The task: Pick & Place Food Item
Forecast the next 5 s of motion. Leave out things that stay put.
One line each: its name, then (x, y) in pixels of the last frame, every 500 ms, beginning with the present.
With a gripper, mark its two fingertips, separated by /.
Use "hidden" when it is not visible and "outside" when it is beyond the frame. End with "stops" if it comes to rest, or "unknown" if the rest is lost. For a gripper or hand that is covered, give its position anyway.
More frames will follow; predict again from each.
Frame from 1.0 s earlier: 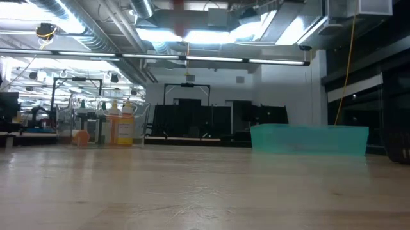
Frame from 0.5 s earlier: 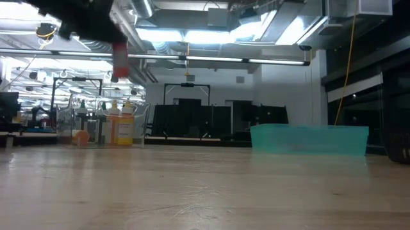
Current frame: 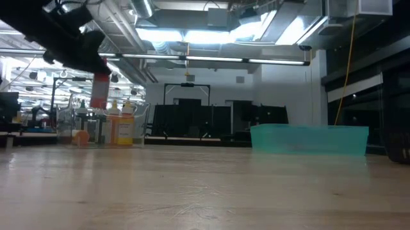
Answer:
red bottle with white label: (101, 86) (100, 104) (100, 122) (95, 138) stops
robot's left gripper: (107, 73)/(112, 73) (98, 100)/(104, 100) (99, 100)/(104, 100) (96, 104)/(106, 104) (129, 51)/(136, 44) outside outside outside (106, 7)/outside (96, 8)/outside (90, 18)/(70, 8)

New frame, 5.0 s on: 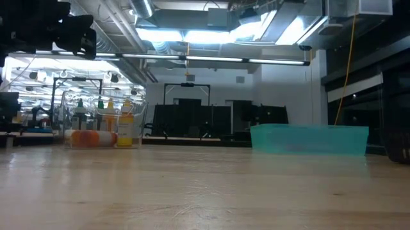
robot's left gripper: (90, 18)/(70, 8) (93, 6)/outside (89, 31)/(74, 21) (90, 36)/(75, 28) (91, 40)/(76, 31) stops

